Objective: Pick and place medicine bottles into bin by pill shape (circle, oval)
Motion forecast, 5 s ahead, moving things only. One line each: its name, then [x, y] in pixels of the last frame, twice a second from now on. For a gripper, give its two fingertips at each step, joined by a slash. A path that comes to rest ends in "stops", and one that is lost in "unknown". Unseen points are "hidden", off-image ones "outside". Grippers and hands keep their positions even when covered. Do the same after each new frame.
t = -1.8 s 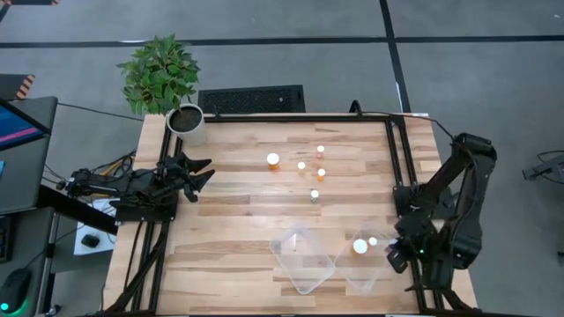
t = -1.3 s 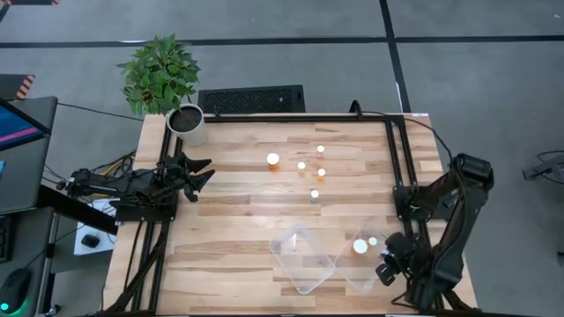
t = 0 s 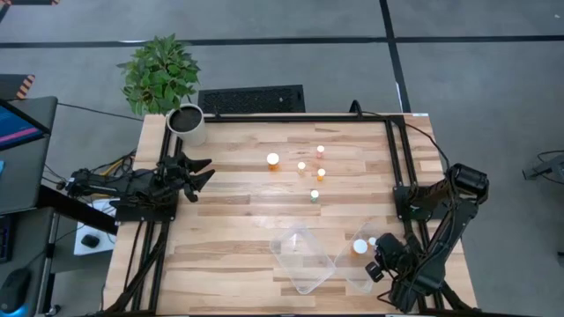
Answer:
robot's right gripper: [376, 248]/[382, 243] [376, 250]/[382, 245] [376, 251]/[382, 246] [374, 253]/[384, 245] [373, 241]/[385, 230] [332, 193]/[341, 179] [280, 179]/[282, 164] [266, 169]/[271, 150] [267, 169]/[273, 150] stops

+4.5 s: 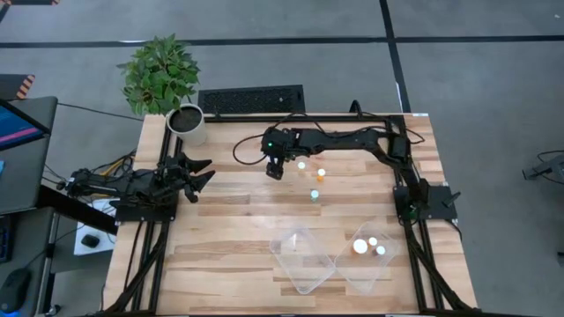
large orange bottle with white cap: hidden hidden hidden hidden hidden hidden [358, 235] [362, 247] [365, 260] [368, 268] [367, 268]
robot's right gripper: [268, 167]/[275, 150] [269, 167]/[276, 150] [271, 163]/[276, 150] [271, 162]/[275, 153] [278, 164]/[281, 154] [324, 201]/[327, 188] [366, 252]/[372, 239] [371, 270]/[377, 258] [366, 270]/[374, 258] stops

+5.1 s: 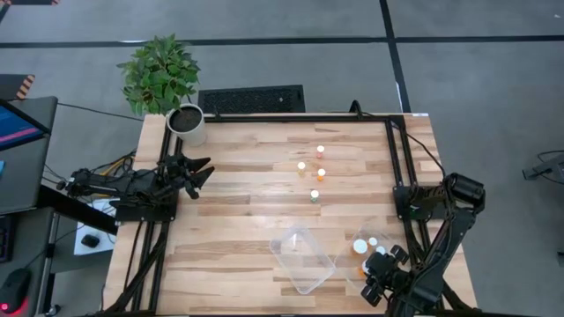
robot's right gripper: [365, 272]/[373, 260] [364, 271]/[372, 260] [363, 271]/[371, 259] [362, 270]/[370, 259] [363, 269]/[371, 258] [365, 272]/[376, 258] [350, 237]/[359, 219] [328, 190]/[337, 174] [316, 190]/[322, 175] [310, 197]/[316, 182] [311, 198]/[316, 183]

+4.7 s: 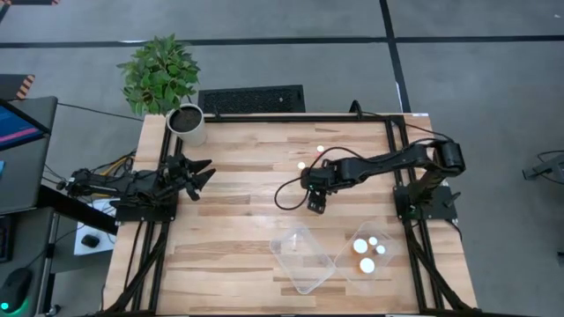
robot's right gripper: [310, 198]/[316, 183] [315, 197]/[320, 182] [342, 199]/[343, 183] [338, 195]/[336, 179] [337, 197]/[335, 181] [337, 199]/[335, 183] [338, 199]/[335, 184] [337, 197]/[335, 186] [337, 195]/[336, 189] [337, 190]/[336, 184] [323, 191]/[321, 186]

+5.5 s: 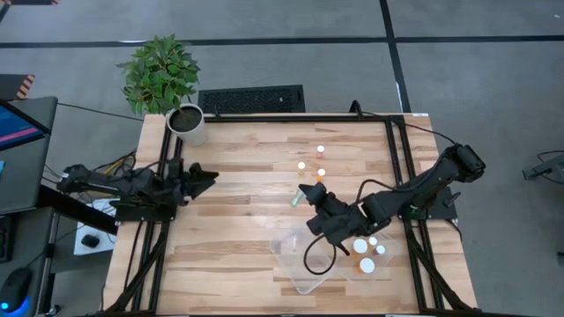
small green bottle with white cap: [298, 197] [293, 190] [289, 193] [288, 195] [287, 195] [287, 195] [288, 195] [287, 196] [287, 198] [286, 201] [284, 205]
robot's left gripper: [219, 174]/[215, 181] [242, 183]/[239, 190] [272, 191]/[269, 201] [281, 192]/[277, 201] [291, 198]/[286, 207] [291, 200]/[287, 207] [290, 201]/[288, 205] [290, 202]/[288, 206] [289, 203]/[287, 208] [286, 208]/[284, 214] [284, 211]/[282, 217]
robot's right gripper: [303, 188]/[301, 185] [299, 182]/[296, 179] [294, 184]/[291, 182] [293, 185]/[290, 183] [292, 186]/[290, 183] [292, 186]/[290, 183] [293, 185]/[290, 183] [297, 180]/[296, 174] [312, 198]/[311, 177] [293, 214]/[287, 195] [290, 218]/[280, 203]

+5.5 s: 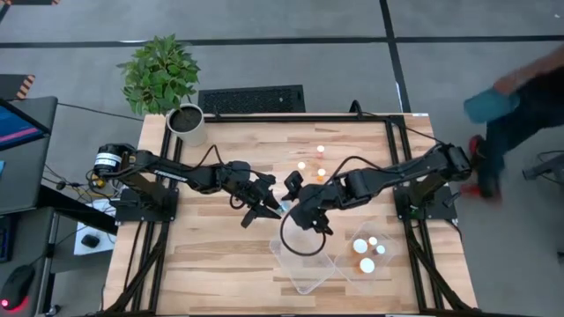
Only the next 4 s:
small green bottle with white cap: [283, 208] [282, 210] [281, 210] [281, 211] [286, 215] [297, 230] hidden hidden hidden
robot's left gripper: [284, 212]/[281, 217] [283, 212]/[281, 217] [283, 212]/[281, 217] [283, 213]/[280, 218] [282, 207]/[277, 222] [271, 197]/[261, 212] [197, 139]/[192, 162] [148, 123]/[143, 144] [150, 122]/[145, 142]
robot's right gripper: [289, 212]/[282, 200] [288, 210]/[282, 202] [287, 212]/[282, 206] [287, 212]/[283, 207] [293, 212]/[288, 207] [304, 232]/[299, 226] [299, 235]/[295, 229] stops

